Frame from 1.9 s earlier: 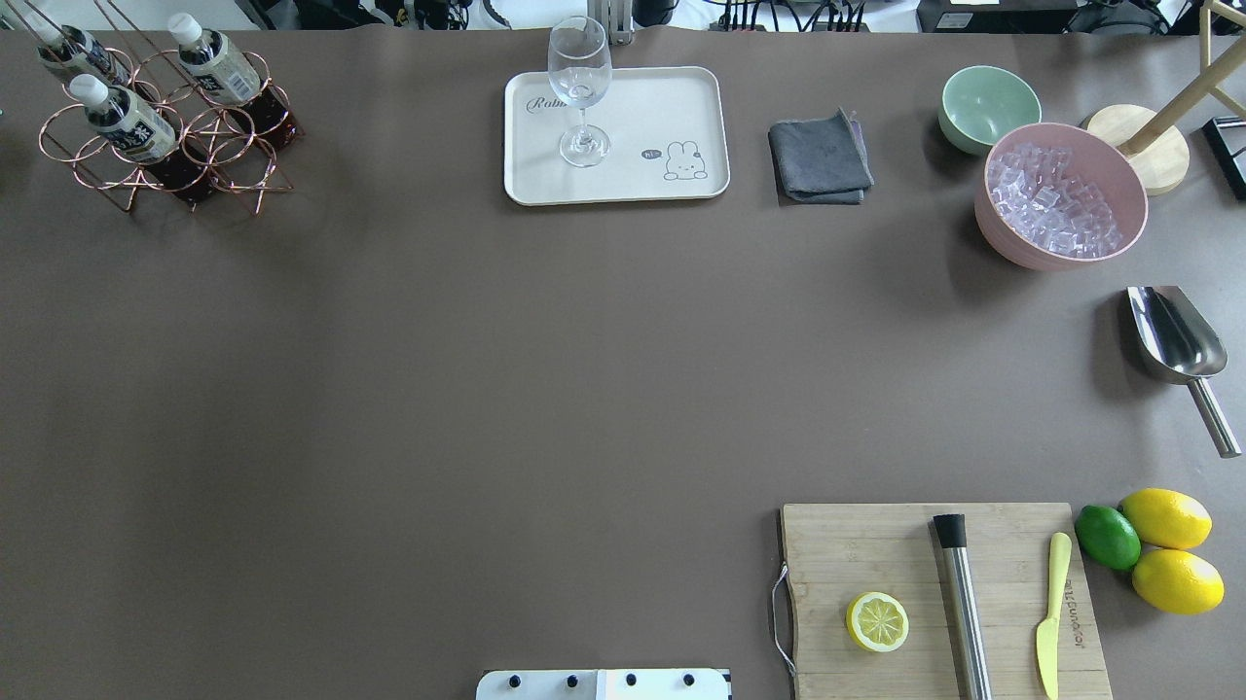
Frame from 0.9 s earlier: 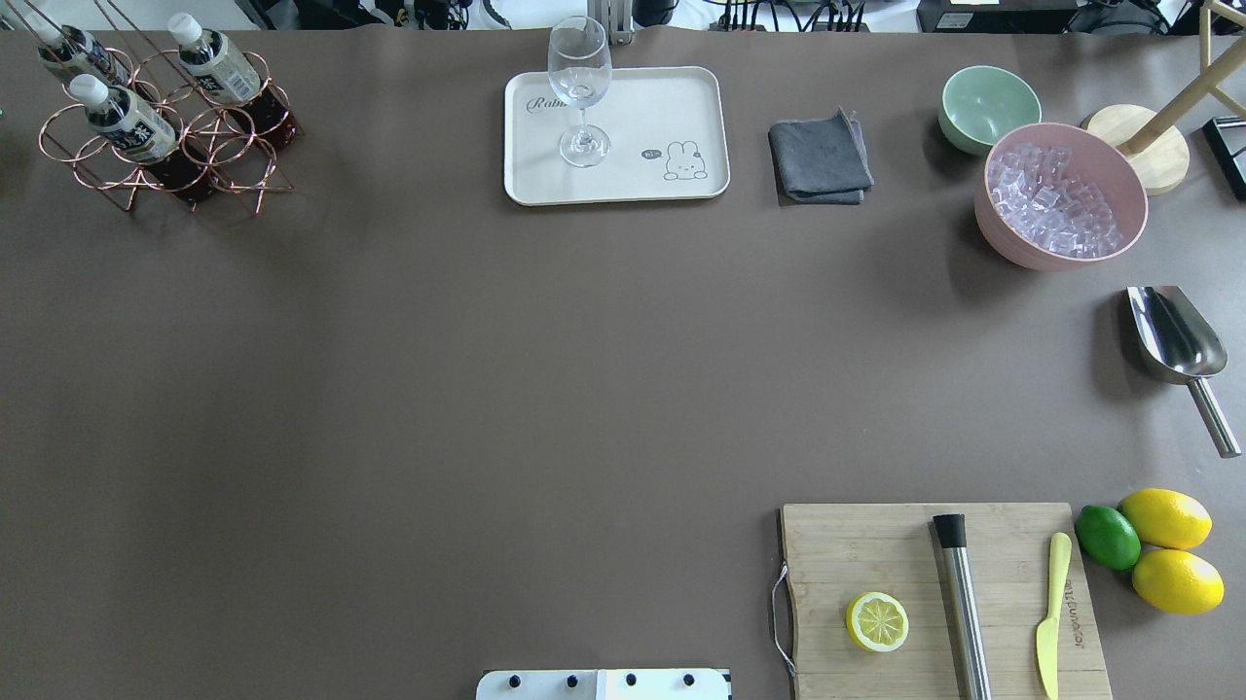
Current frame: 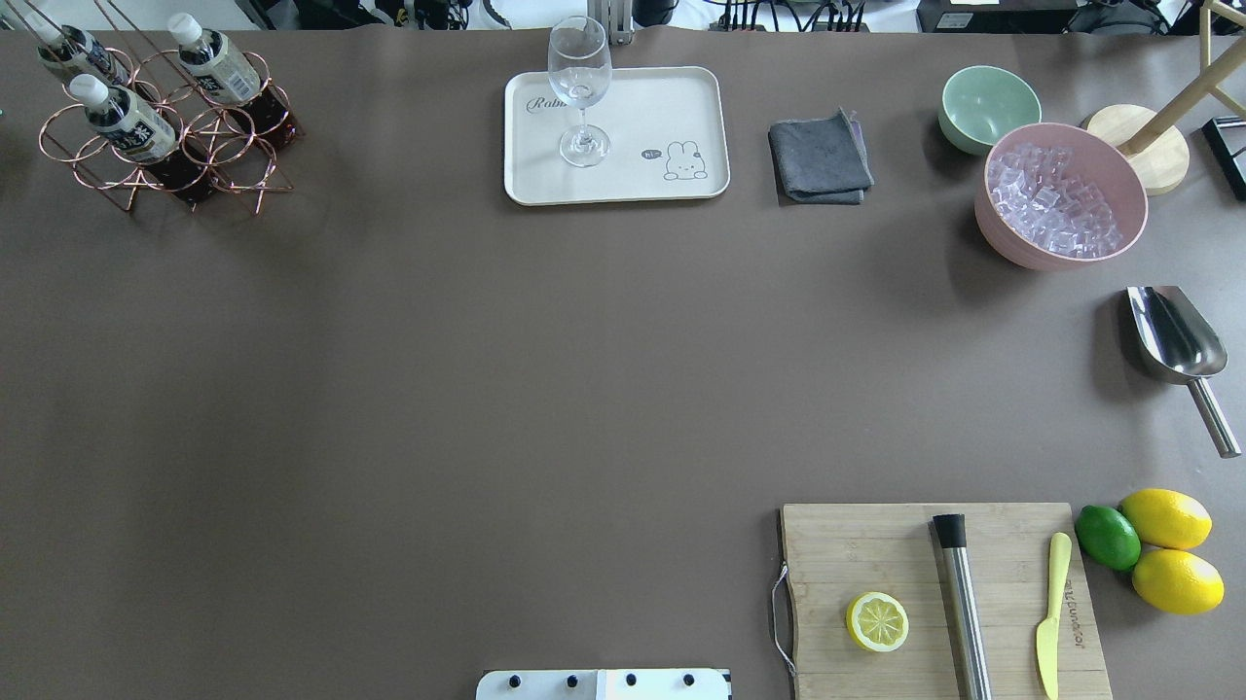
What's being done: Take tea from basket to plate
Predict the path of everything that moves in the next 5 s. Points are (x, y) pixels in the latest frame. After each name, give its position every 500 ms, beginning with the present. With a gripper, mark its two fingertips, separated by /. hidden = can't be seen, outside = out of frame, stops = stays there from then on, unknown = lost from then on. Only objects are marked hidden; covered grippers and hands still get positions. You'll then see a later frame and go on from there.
robot's left gripper: outside outside outside outside outside outside outside outside outside outside outside/(57, 20)

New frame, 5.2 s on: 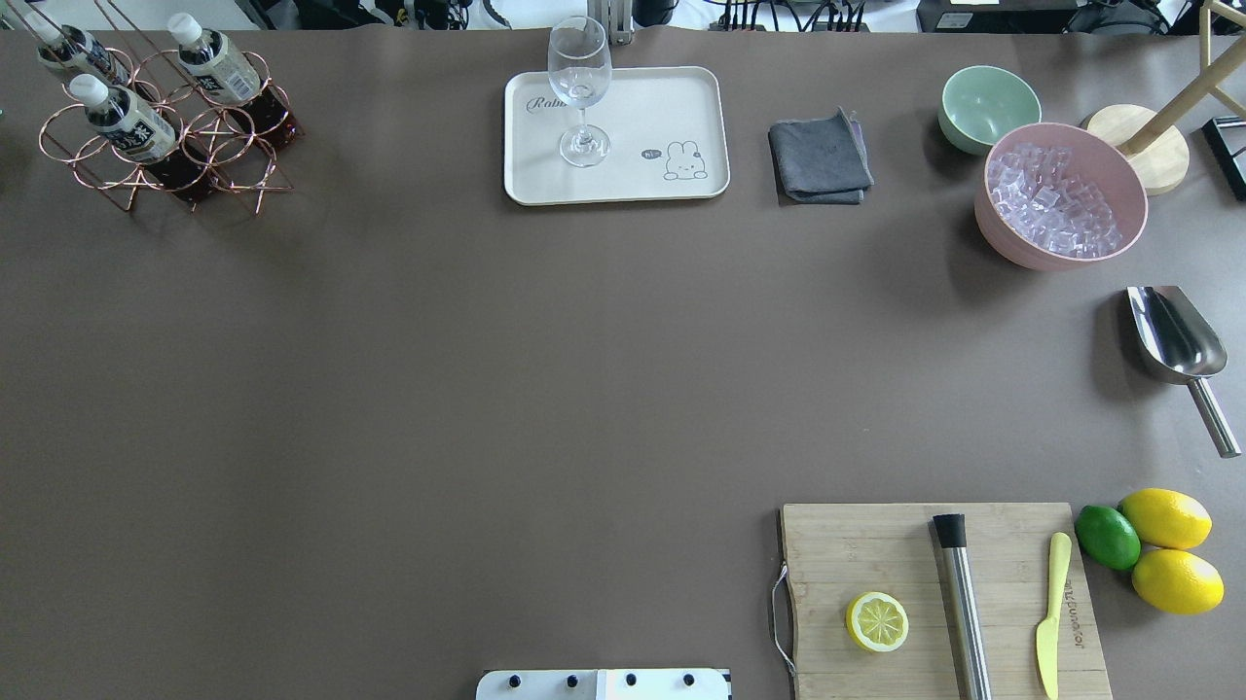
copper wire basket: (160, 128) (156, 127) (140, 121) (152, 126) (184, 142) (271, 196) (412, 248) (494, 302) (554, 350) (577, 359) (597, 375)
tea bottle with white cap: (234, 84) (231, 81) (223, 68) (240, 65) (280, 79) (351, 119) (492, 175) (571, 230) (632, 283) (657, 295) (676, 315)
tea bottle with white cap: (144, 140) (141, 138) (128, 128) (139, 132) (173, 149) (264, 203) (412, 261) (493, 317) (554, 371) (578, 381) (598, 397)
tea bottle with white cap: (99, 82) (94, 79) (68, 67) (68, 65) (99, 76) (173, 139) (322, 199) (404, 251) (467, 301) (493, 309) (513, 327)
robot's left gripper: outside/(50, 18) outside/(46, 2) outside outside outside (144, 11)/(149, 34) (334, 99)/(338, 123) (446, 160)/(449, 184) (520, 231)/(524, 255) (563, 250)/(567, 274) (588, 276)/(593, 299)
robot's right gripper: outside outside outside outside outside outside outside outside (1139, 222)/(1217, 229) (1019, 230)/(1096, 234) (854, 215)/(932, 222)

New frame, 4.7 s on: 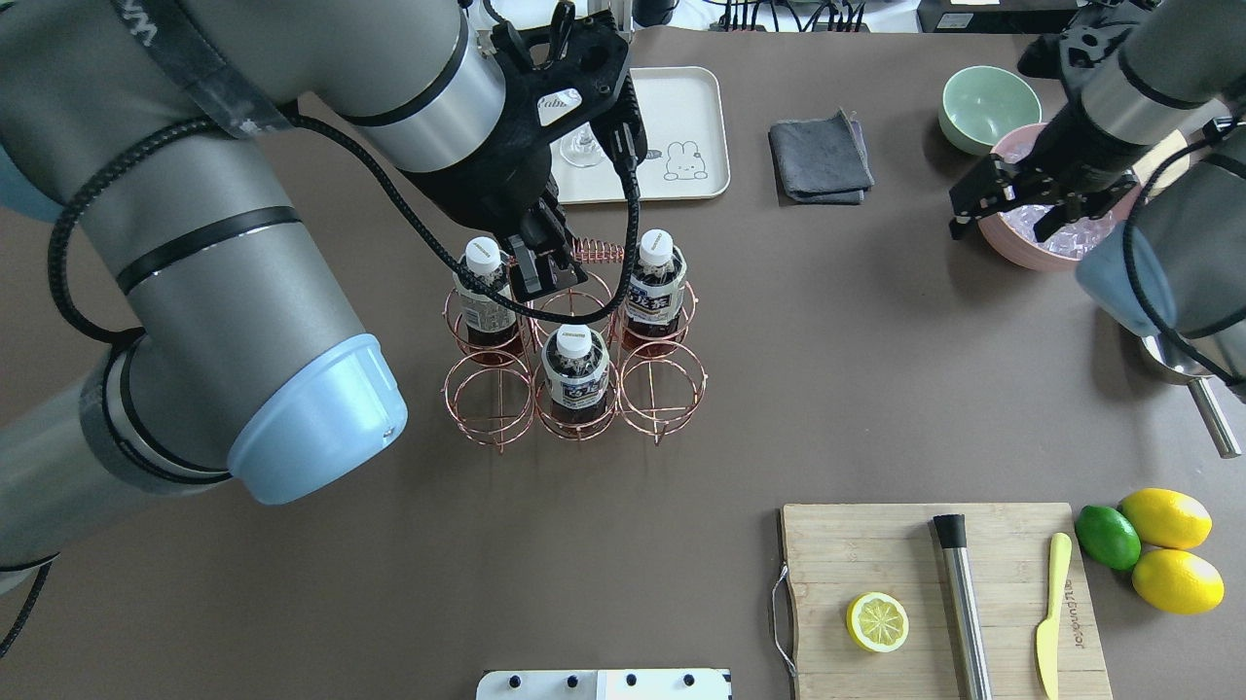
copper wire basket: (574, 356) (611, 386) (624, 398) stops
tea bottle with white cap: (656, 294) (688, 328) (699, 339) (698, 334) (697, 330) (697, 332) (697, 333) (693, 336) (698, 331) (709, 311) (717, 236)
tea bottle with white cap: (576, 377) (611, 409) (624, 421) stops
tea bottle with white cap: (491, 303) (526, 341) (537, 355) stops
robot's left gripper: (576, 263)/(580, 286) (595, 277)/(599, 300) stops
robot's right gripper: (957, 236)/(1032, 237) (806, 213)/(886, 227) (755, 216)/(836, 247) (708, 235)/(788, 274) (667, 281)/(742, 314) (658, 271)/(723, 299) (645, 264)/(710, 291) (652, 282)/(701, 302) (668, 285)/(702, 299) (697, 254)/(732, 270) (720, 171)/(755, 191)

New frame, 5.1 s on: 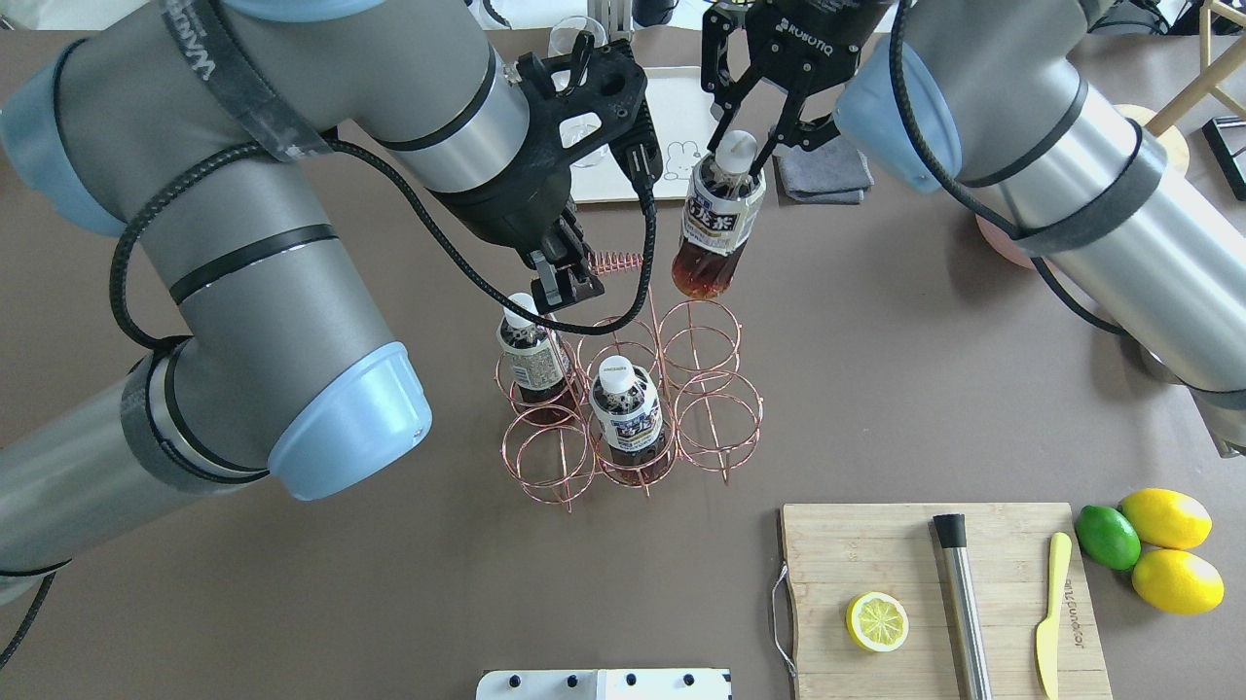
copper wire basket: (629, 397) (629, 397) (621, 383) (573, 322) (519, 267) (446, 231) (302, 194) (209, 141) (188, 164) (178, 133) (168, 100)
tea bottle with white cap: (718, 218) (713, 187) (707, 101) (696, 100) (687, 100) stops
tea bottle with white cap: (629, 420) (629, 420) (623, 405) (572, 345) (516, 290) (444, 252) (296, 211) (196, 154) (166, 165) (156, 134) (147, 102)
tea bottle with white cap: (535, 358) (535, 358) (529, 347) (476, 292) (418, 241) (343, 202) (199, 160) (86, 109) (86, 122) (89, 92) (91, 61)
robot's left gripper: (593, 278)/(598, 300) (592, 274)/(597, 297) (578, 247)/(583, 270) (532, 210)/(537, 233) (421, 137)/(427, 159) (302, 100)/(307, 122) (112, 30)/(119, 52) outside/(31, 7) outside outside outside
robot's right gripper: (719, 156)/(753, 176) (694, 46)/(727, 64) (724, 29)/(753, 43) (698, 32)/(726, 44) (674, 46)/(701, 55) (673, 48)/(702, 56) (640, 26)/(712, 45) (714, 68)/(797, 83) (933, 211)/(1016, 218) (1179, 293)/outside outside

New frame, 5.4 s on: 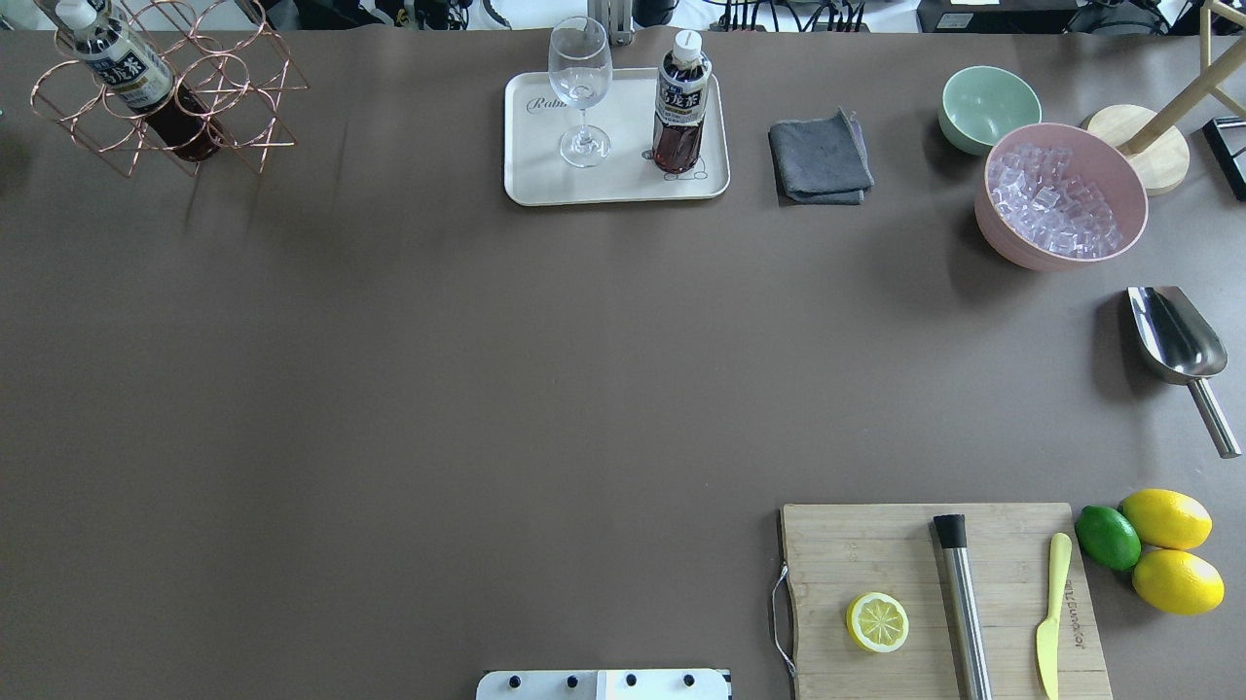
copper wire basket: (162, 76) (151, 74) (156, 64) (171, 63) (165, 70) (172, 76) (168, 83) (175, 94) (186, 101) stops
tea bottle with white cap: (140, 80) (129, 78) (139, 65) (157, 68) (148, 76) (154, 81) (150, 87) (157, 99) (168, 105) stops
tea bottle with white cap: (93, 39) (86, 35) (94, 24) (112, 28) (106, 35) (113, 37) (107, 44) (109, 53) (115, 60) stops
robot's left gripper: outside outside outside outside outside outside outside outside outside/(30, 5) outside outside

